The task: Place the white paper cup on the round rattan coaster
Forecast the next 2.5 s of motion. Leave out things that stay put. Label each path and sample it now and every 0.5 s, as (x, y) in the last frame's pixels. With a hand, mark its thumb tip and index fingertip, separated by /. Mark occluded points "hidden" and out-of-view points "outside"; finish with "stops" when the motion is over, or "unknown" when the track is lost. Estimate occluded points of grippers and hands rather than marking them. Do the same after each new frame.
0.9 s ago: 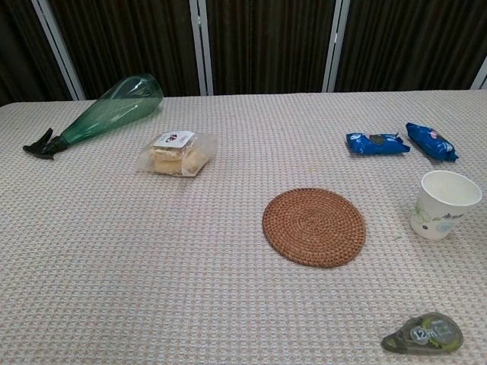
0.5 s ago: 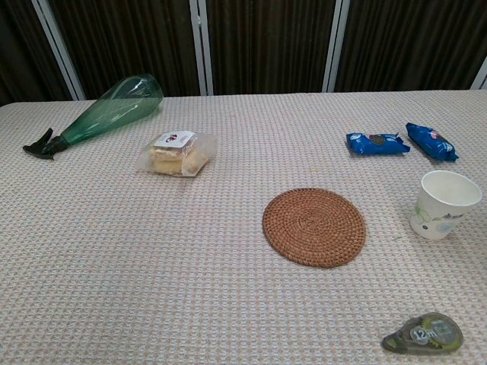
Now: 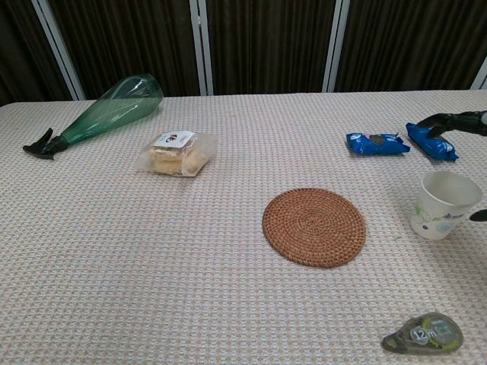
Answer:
white paper cup: (444, 204) (443, 203) (436, 194) (362, 182) (315, 200) (310, 204)
five-fingered robot hand: (470, 218)/(417, 125) (444, 212)/(406, 159) (436, 200)/(404, 160) (362, 190)/(328, 149) (322, 211)/(281, 159) (345, 209)/(278, 118)

